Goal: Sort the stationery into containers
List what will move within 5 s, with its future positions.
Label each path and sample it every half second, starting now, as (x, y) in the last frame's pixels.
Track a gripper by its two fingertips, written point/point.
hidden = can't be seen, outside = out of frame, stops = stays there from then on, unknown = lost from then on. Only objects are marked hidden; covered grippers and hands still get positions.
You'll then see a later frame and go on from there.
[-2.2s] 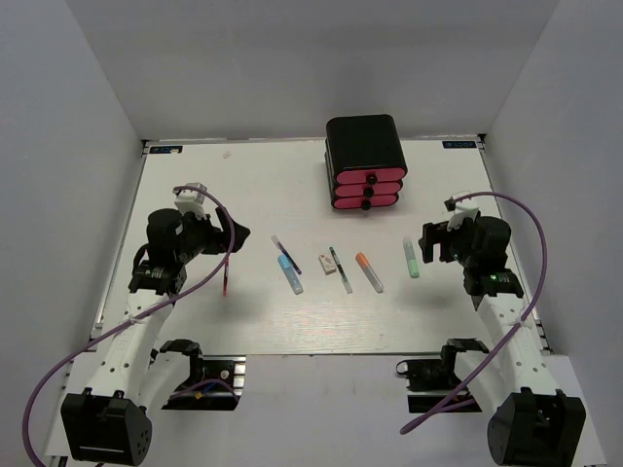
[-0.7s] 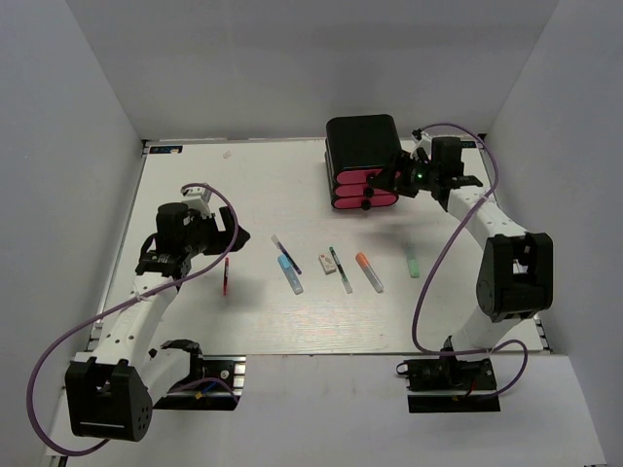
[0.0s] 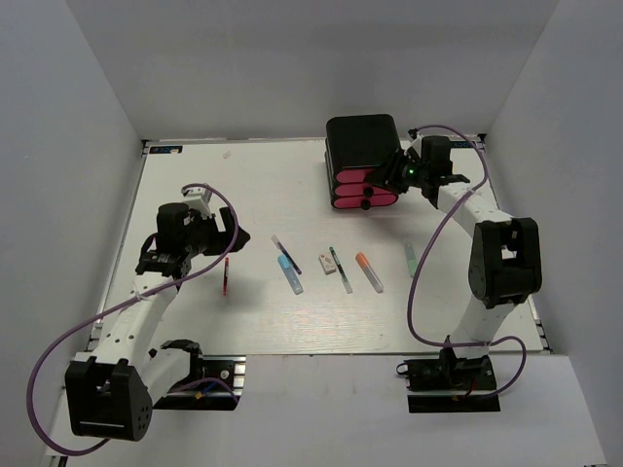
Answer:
red pen: (226, 276) (226, 276) (226, 276) (226, 276) (227, 277) (247, 252) (306, 180) (357, 157) (373, 152) (373, 153) hidden
pink drawer with black knob: (370, 173) (371, 186) stops
robot's left gripper: (224, 238)/(248, 236) (223, 243)/(248, 240) (220, 257)/(242, 251) (219, 272)/(233, 268) (222, 270)/(226, 269) (240, 254)/(241, 254) (300, 162)/(301, 162) (353, 142)/(353, 142) (366, 135)/(367, 134) (372, 151)/(377, 150) (362, 159)/(387, 154)
robot's right gripper: (366, 179)/(372, 183) (370, 199)/(376, 202) (365, 201)/(381, 207) (370, 212)/(386, 215) (382, 219)/(399, 221) (407, 214)/(408, 214) (413, 215)/(413, 215) (419, 215)/(419, 215) (424, 214)/(424, 214) (427, 215)/(427, 215) (430, 214)/(430, 214)

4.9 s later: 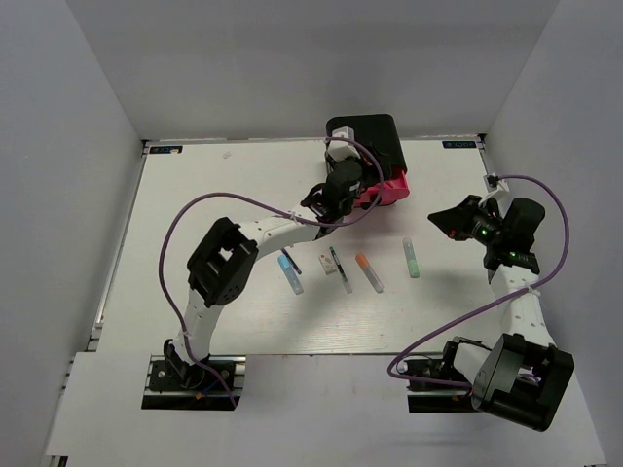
purple pen: (286, 255) (286, 255) (286, 255) (286, 255) (287, 255) (292, 247) (312, 209) (348, 159) (369, 150) (372, 152) hidden
robot's left gripper: (363, 161)/(388, 156) (340, 143)/(348, 141) (272, 228)/(297, 218) (271, 247)/(289, 238) (278, 246)/(286, 242) (282, 240)/(285, 239) (307, 188)/(309, 186) (337, 141)/(338, 139) (360, 142)/(362, 140) (358, 144)/(360, 141) (366, 158)/(369, 156)

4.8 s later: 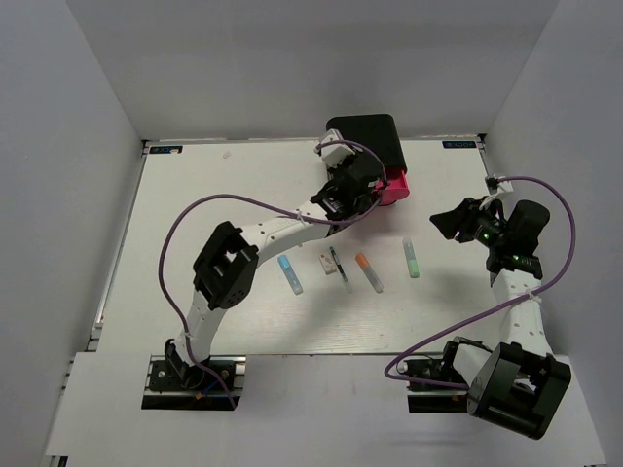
green pen: (341, 270) (341, 270) (341, 270) (341, 270) (341, 270) (341, 270) (340, 270) (338, 241) hidden hidden (368, 194)
white eraser: (327, 264) (327, 264) (327, 264) (327, 264) (327, 264) (327, 264) (316, 277) stops
robot's left gripper: (361, 154)/(364, 152) (366, 164)/(376, 158) (363, 162)/(381, 154) (307, 178)/(322, 175) (237, 260)/(264, 260) (233, 270)/(261, 271) stops
robot's right gripper: (432, 216)/(442, 214) (433, 216)/(443, 214) (430, 216)/(443, 215) (387, 243)/(394, 236) (345, 280)/(355, 266) (337, 277)/(349, 263) (342, 271)/(342, 271) (337, 223)/(337, 223) (361, 182)/(361, 182) (373, 176)/(373, 176) (373, 182)/(377, 171)

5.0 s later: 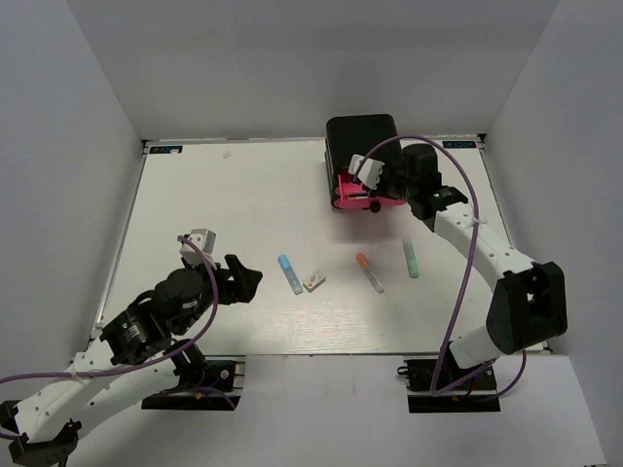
pink drawer with black knob: (372, 188) (372, 188) (372, 188) (372, 185) (371, 177) stops
robot's right gripper: (374, 178)/(376, 173) (372, 208)/(372, 208) (385, 211)/(385, 211) (386, 195)/(386, 195) (380, 186)/(380, 186) (377, 179)/(377, 179) (375, 207)/(382, 194) (365, 213)/(380, 207) (360, 202)/(375, 201) (361, 189)/(373, 190) (362, 191)/(370, 192)

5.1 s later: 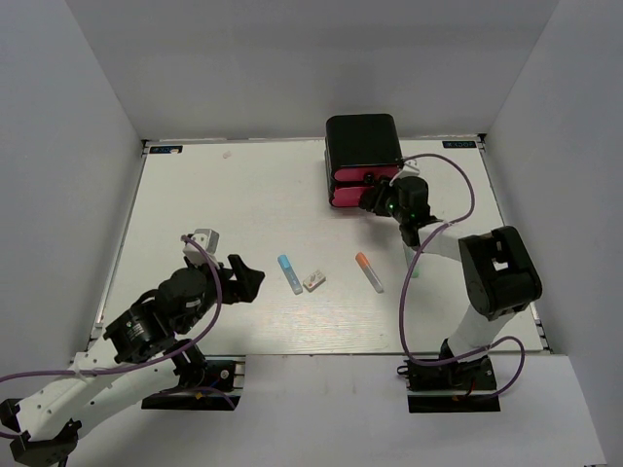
blue highlighter: (290, 274) (290, 274) (290, 274) (290, 274) (290, 274) (297, 268) (334, 236) (373, 197) hidden (370, 206) (368, 207)
robot's left gripper: (235, 270)/(263, 272) (252, 277)/(282, 278) (268, 282)/(296, 276) (288, 276)/(310, 268) (281, 276)/(298, 270) (283, 272)/(289, 270) (341, 216)/(346, 221) (371, 194)/(374, 201) (370, 184)/(374, 193) (363, 170)/(378, 195) (281, 204)/(313, 216)
robot's right gripper: (364, 196)/(372, 197) (367, 213)/(382, 213) (364, 216)/(383, 214) (390, 223)/(395, 221) (406, 215)/(414, 214) (410, 214)/(424, 212) (403, 223)/(403, 223) (408, 222)/(408, 222) (407, 224)/(414, 219) (397, 239)/(409, 227) (413, 238)/(429, 233)

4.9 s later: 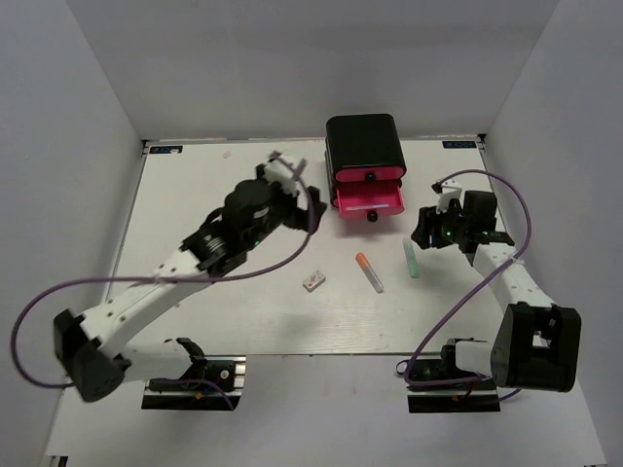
green highlighter: (411, 258) (413, 258) (416, 258) (400, 231) (382, 203) (373, 193) (372, 197) stops
robot's left gripper: (294, 189)/(325, 204) (238, 262)/(270, 265) (234, 263)/(266, 265) (234, 264)/(266, 266) (240, 265)/(271, 270) (260, 274)/(289, 283) (303, 274)/(329, 283) (349, 285)/(368, 281) (361, 279)/(383, 270) (364, 278)/(380, 272) (360, 282)/(367, 280)
robot's right gripper: (412, 236)/(427, 231) (406, 258)/(422, 254) (411, 257)/(416, 255) (408, 235)/(412, 230) (385, 204)/(386, 197) (376, 194)/(376, 185) (382, 191)/(387, 178) (418, 219)/(423, 217) (435, 220)/(442, 219) (438, 219)/(444, 218) (442, 218)/(447, 217)

